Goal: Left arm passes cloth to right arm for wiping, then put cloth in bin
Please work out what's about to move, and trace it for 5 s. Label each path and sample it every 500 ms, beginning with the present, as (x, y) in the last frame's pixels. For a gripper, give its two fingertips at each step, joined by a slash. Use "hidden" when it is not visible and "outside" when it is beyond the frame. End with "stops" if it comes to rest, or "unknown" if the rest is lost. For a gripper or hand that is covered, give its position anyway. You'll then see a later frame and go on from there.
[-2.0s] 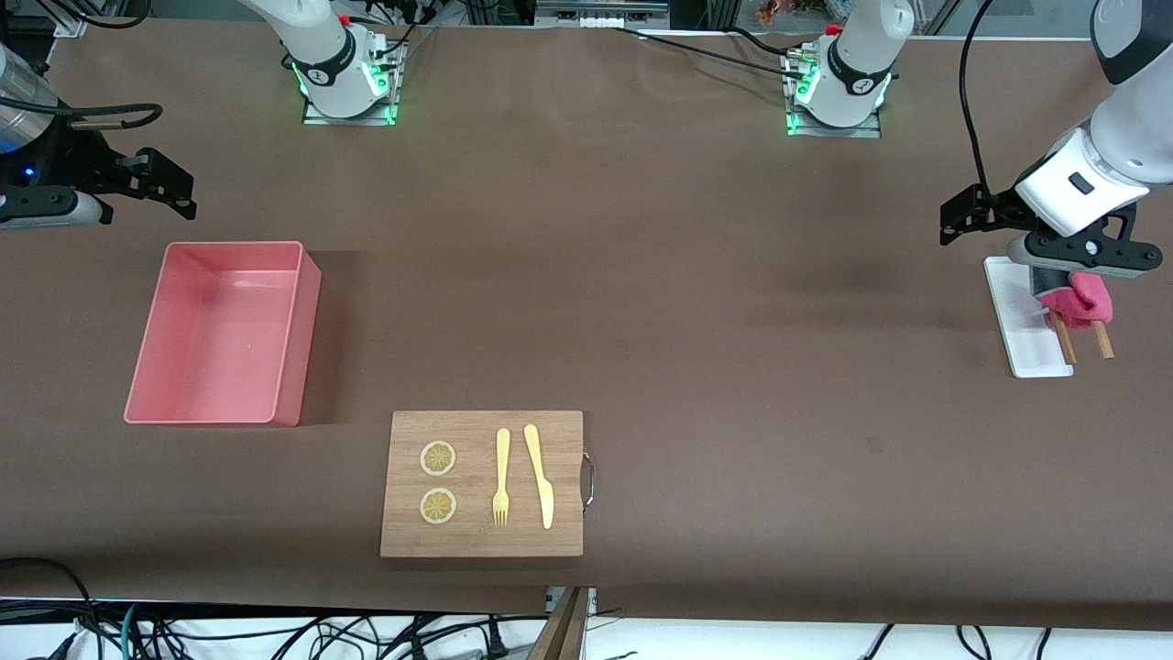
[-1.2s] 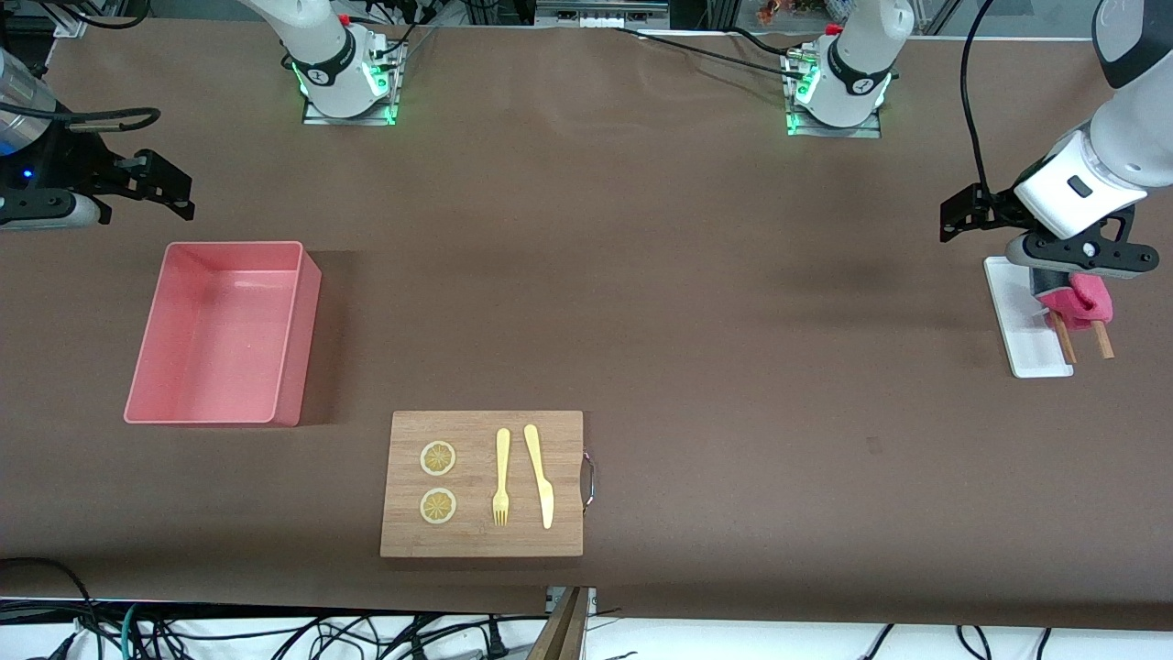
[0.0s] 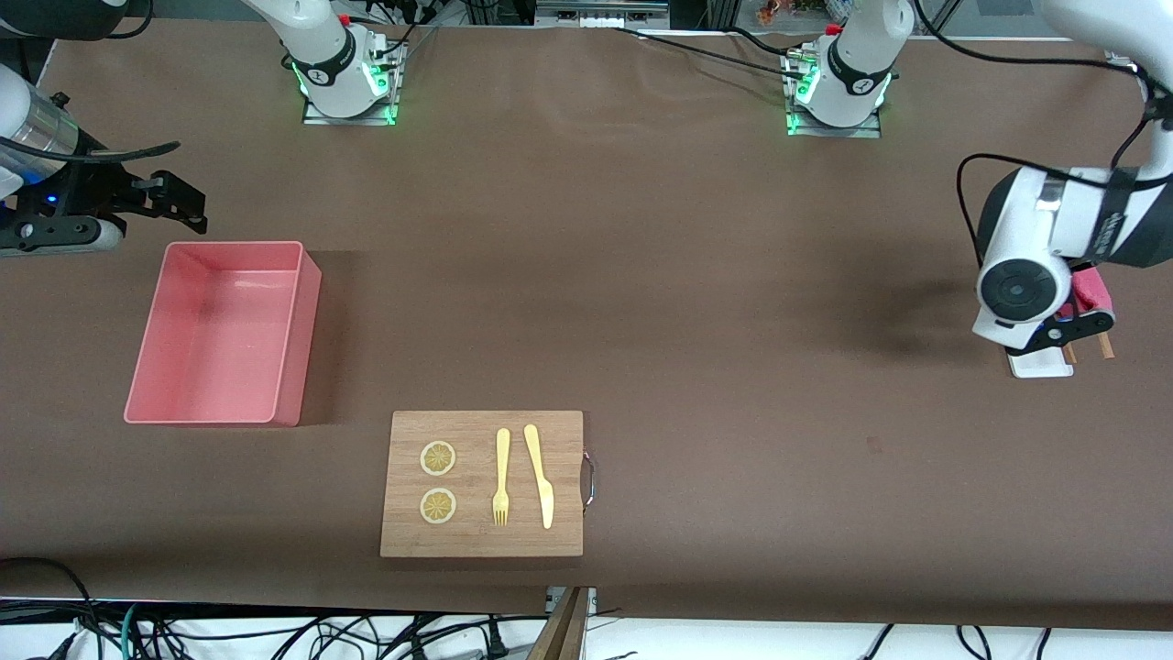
pink cloth: (1076, 299) (1076, 299) (1076, 299) (1076, 299) (1076, 299) hidden (949, 312) (862, 321) (737, 265) (660, 256) (592, 258)
robot's left gripper: (1006, 285)/(1069, 261) (1021, 297)/(1073, 269) (1031, 295)/(1067, 277) (1045, 296)/(1075, 281) (1054, 289)/(1055, 288) (1039, 286)/(1040, 286) (1012, 263)/(1014, 263) (897, 241)/(899, 241) (762, 209)/(764, 209) (646, 233)/(647, 233) (566, 208)/(567, 209)
robot's right gripper: (128, 231)/(202, 227) (178, 229)/(249, 216) (220, 238)/(278, 206) (241, 253)/(293, 214) (263, 277)/(308, 233) (274, 283)/(314, 234) (294, 287)/(320, 230) (367, 296)/(369, 236) (440, 308)/(439, 245) (507, 308)/(511, 245) (534, 306)/(542, 243)

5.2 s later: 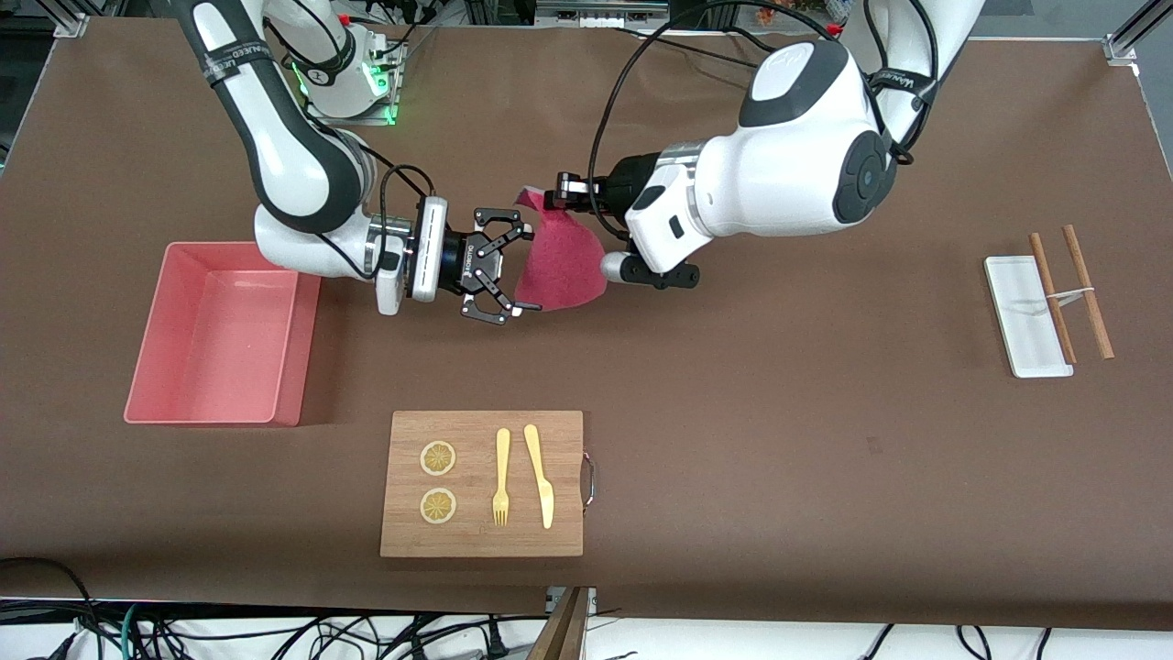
pink cloth: (559, 259) (535, 280) (511, 301) (481, 319) (432, 326) (382, 333) (366, 335) (388, 330) (464, 323) (541, 316) (564, 319)
robot's left gripper: (547, 200)/(549, 201) (537, 194)/(539, 195) (537, 195)/(540, 196) (583, 206)/(624, 211) (706, 246)/(772, 246) (829, 246)/(902, 253) (935, 232)/(1010, 237) (929, 227)/(1004, 233) stops
robot's right gripper: (543, 305)/(551, 242) (555, 300)/(563, 248) (529, 304)/(530, 300) (484, 309)/(484, 308) (399, 317)/(400, 316) (343, 312)/(344, 312) (332, 296)/(333, 295) (374, 307)/(375, 306) (468, 305)/(469, 305) (579, 286)/(580, 287) (561, 291)/(562, 291)

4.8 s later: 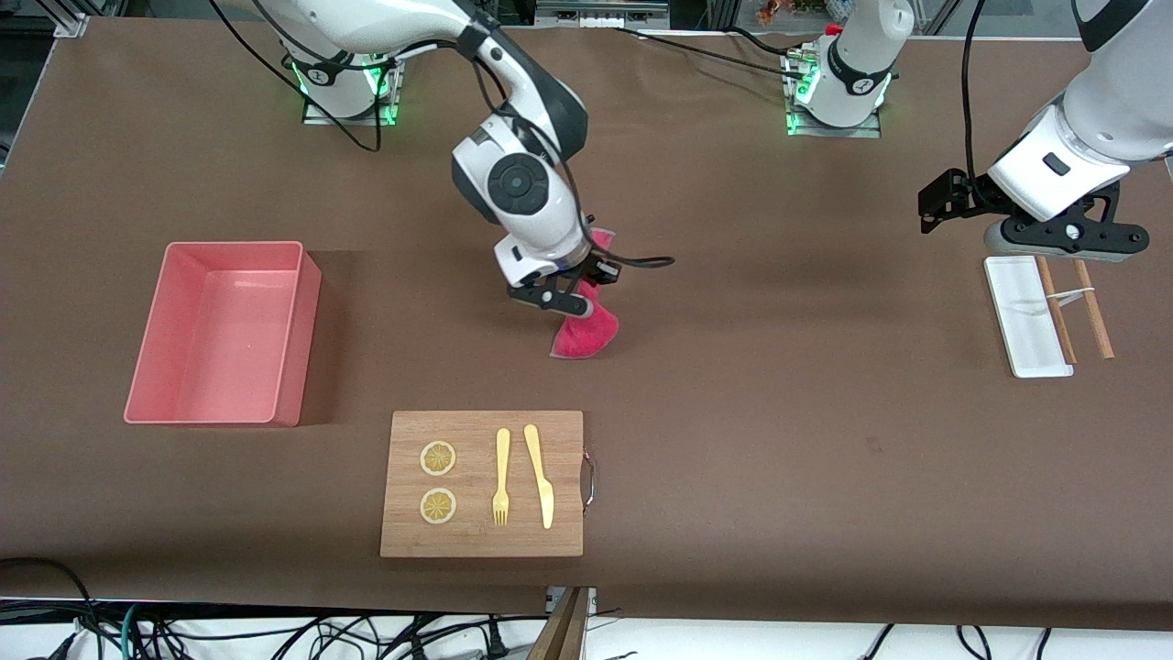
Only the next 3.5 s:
pink cloth: (588, 312) (526, 331) (410, 338) (308, 318) (212, 292) (194, 290) (224, 303) (253, 315)
robot's right gripper: (591, 282)/(592, 282) (500, 309)/(501, 309) (367, 331)/(369, 331) (305, 314)/(306, 314) (183, 262)/(184, 262) (158, 271)/(181, 264) (146, 242)/(211, 237) (131, 196)/(202, 194)

